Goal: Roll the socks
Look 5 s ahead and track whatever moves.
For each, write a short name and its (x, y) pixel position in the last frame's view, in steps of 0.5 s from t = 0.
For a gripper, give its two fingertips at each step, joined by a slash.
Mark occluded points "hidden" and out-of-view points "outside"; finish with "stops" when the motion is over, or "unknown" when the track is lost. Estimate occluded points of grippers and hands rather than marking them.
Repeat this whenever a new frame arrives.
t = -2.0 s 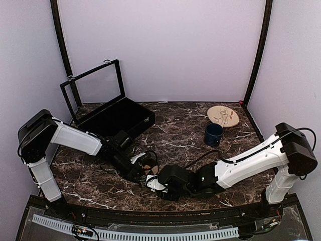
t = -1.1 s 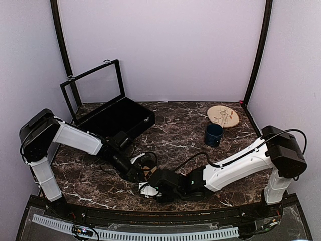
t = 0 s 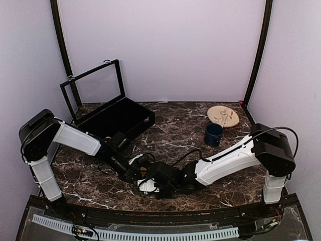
brown argyle socks: (146, 174) (145, 175) (146, 176) (146, 178) (145, 179) (145, 179) (147, 180) (149, 180) (150, 180) (151, 180) (153, 181)
robot's left gripper: (144, 185)/(144, 185) (140, 182)/(143, 182) (134, 170)/(138, 170) (129, 165)/(133, 166) (126, 169)/(131, 171) (131, 176)/(134, 180) (139, 181)/(141, 185) (145, 188)/(147, 194) (144, 186)/(147, 194) (146, 189)/(147, 194) (147, 189)/(148, 194)
robot's right gripper: (152, 186)/(152, 183) (151, 185)/(151, 184) (151, 186)/(151, 185) (151, 187)/(151, 186) (151, 187)/(151, 187) (151, 187)/(151, 187) (152, 189)/(153, 189) (155, 189)/(155, 189) (155, 190)/(156, 189) (156, 190)/(157, 190) (158, 191)/(158, 191)

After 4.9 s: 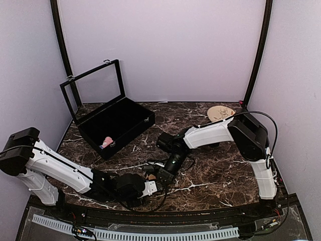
brown argyle socks: (153, 181) (154, 181) (154, 181) (154, 182) (155, 183) (158, 185) (158, 185) (157, 185) (156, 185) stops
robot's right gripper: (158, 191)/(158, 191) (159, 192)/(159, 192) (159, 192)/(159, 192) (160, 192)/(161, 192) (161, 192)/(163, 191) (164, 187)/(167, 186) (165, 184)/(168, 182) (174, 180)/(177, 177) (170, 186)/(173, 178) (160, 193)/(162, 183) (157, 196)/(158, 186)

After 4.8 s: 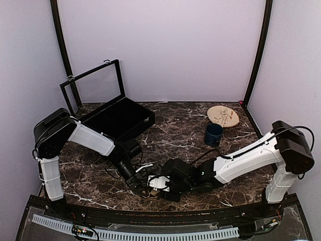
robot's left gripper: (147, 195)/(147, 196) (147, 197)/(147, 197) (146, 197)/(146, 197) (144, 190)/(146, 191) (139, 178)/(143, 180) (133, 167)/(139, 171) (138, 167)/(143, 173) (145, 170)/(149, 180) (150, 182)/(151, 193) (152, 186)/(152, 196) (154, 189)/(154, 196)
robot's right gripper: (157, 196)/(158, 185) (157, 197)/(157, 188) (155, 195)/(155, 192) (155, 193)/(156, 191) (156, 191)/(156, 190) (158, 190)/(158, 189) (160, 189)/(160, 188) (161, 191)/(161, 191) (161, 190)/(162, 190) (162, 192)/(163, 191) (163, 193)/(164, 193)

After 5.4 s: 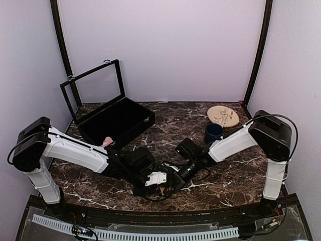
brown argyle socks: (160, 187) (163, 187) (164, 188) (163, 189) (163, 190) (161, 191) (160, 191) (159, 191) (157, 191) (154, 188) (153, 186)
robot's left gripper: (157, 191)/(157, 194) (158, 192)/(158, 194) (158, 193)/(158, 195) (156, 194)/(156, 195) (155, 195)/(155, 196) (155, 196)/(155, 196) (154, 196)/(155, 196) (154, 196)/(154, 197) (151, 193)/(153, 194) (146, 182)/(149, 185) (139, 171)/(144, 174)
robot's right gripper: (165, 193)/(165, 193) (169, 190)/(172, 189) (177, 184)/(180, 183) (177, 184)/(181, 179) (170, 195)/(174, 187) (164, 200)/(167, 189) (163, 201)/(166, 191) (163, 197)/(164, 195) (161, 197)/(162, 195) (159, 193)/(160, 191) (160, 192)/(160, 190)

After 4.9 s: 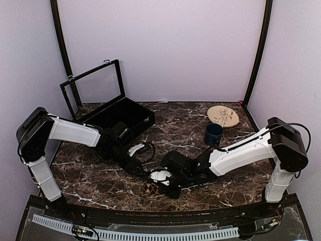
brown argyle socks: (153, 187) (153, 185) (155, 185) (156, 185) (156, 186) (158, 187) (158, 187) (159, 187) (159, 187) (159, 187) (160, 190)
robot's left gripper: (140, 173)/(145, 176) (133, 160)/(138, 164) (141, 165)/(146, 174) (149, 174)/(151, 186) (150, 178)/(151, 191) (154, 180)/(154, 192) (155, 183)/(155, 191) (157, 188)/(157, 191) (157, 188)/(157, 190) (157, 189)/(157, 191) (159, 192)/(159, 194)
robot's right gripper: (160, 192)/(160, 190) (159, 191)/(160, 189) (161, 189)/(161, 189) (161, 190)/(161, 189) (161, 189)/(162, 189) (161, 191)/(162, 190) (162, 191)/(162, 190) (162, 191)/(163, 191) (163, 190)/(166, 189) (169, 184)/(173, 183) (180, 177)/(184, 175)

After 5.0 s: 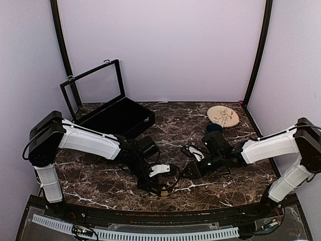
robot's left gripper: (159, 192)/(159, 194) (160, 194)/(160, 195) (160, 195)/(160, 196) (160, 196)/(160, 197) (160, 196)/(160, 198) (160, 196)/(160, 198) (159, 197)/(159, 198) (159, 197)/(159, 199) (158, 195)/(158, 198) (154, 190)/(155, 194) (150, 187)/(152, 191)
robot's right gripper: (181, 176)/(185, 174) (180, 178)/(185, 173) (177, 192)/(182, 184) (169, 203)/(171, 193) (168, 204)/(170, 193) (168, 204)/(169, 191) (167, 202)/(168, 190) (165, 201)/(165, 192) (164, 198)/(164, 194) (162, 197)/(162, 193) (161, 195)/(162, 192)

